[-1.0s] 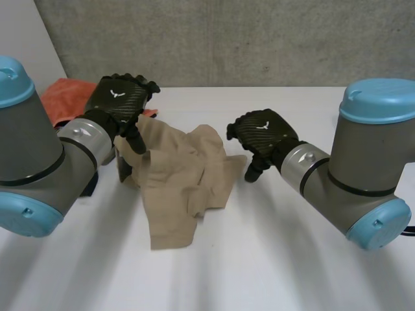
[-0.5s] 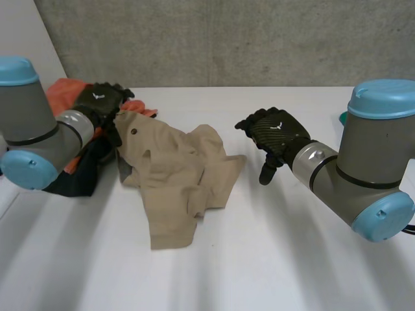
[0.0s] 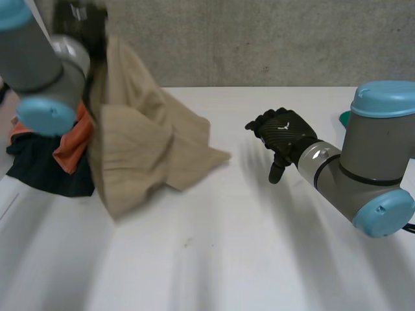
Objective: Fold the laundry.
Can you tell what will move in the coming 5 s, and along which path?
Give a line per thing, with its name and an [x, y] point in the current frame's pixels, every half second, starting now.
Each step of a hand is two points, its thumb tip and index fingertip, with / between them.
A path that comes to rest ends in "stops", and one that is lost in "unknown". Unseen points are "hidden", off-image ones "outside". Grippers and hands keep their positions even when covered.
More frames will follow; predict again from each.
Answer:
khaki shorts: [146, 133] [175, 176] [185, 183] [185, 179] [185, 170] [175, 104] [202, 150] [195, 130] [209, 160] [213, 168] [211, 175]
left black-gloved robot hand: [99, 60]/[105, 41] [221, 143]/[269, 89] [145, 179]/[173, 115] [115, 244]/[136, 192] [137, 220]/[148, 200] [101, 40]/[106, 23] [141, 87]/[149, 76] [152, 87]/[161, 74] [140, 183]/[165, 138] [133, 239]/[154, 180] [148, 222]/[158, 205]
right black-gloved robot hand: [274, 181]/[247, 127] [332, 139]/[319, 83] [296, 167]/[266, 116] [268, 177]/[230, 138] [255, 163]/[229, 143] [289, 76]/[283, 64] [279, 117]/[269, 102] [292, 128]/[282, 113] [300, 174]/[277, 136] [296, 192]/[261, 161] [307, 196]/[290, 185]

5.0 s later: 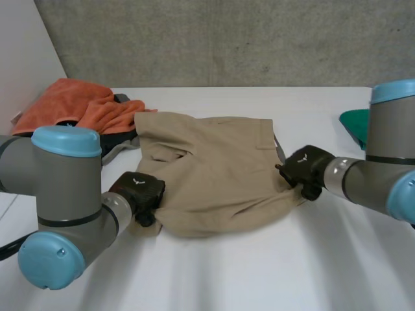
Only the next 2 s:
khaki shorts: [211, 175] [230, 202] [238, 161] [221, 64] [219, 87]
left black-gloved robot hand: [148, 222]/[158, 205] [133, 236]/[162, 211] [168, 147]/[182, 131] outside [156, 165]/[167, 153]
right black-gloved robot hand: [307, 196]/[290, 185] [332, 247]/[303, 228] [316, 160]/[303, 143] outside [307, 165]/[298, 148]

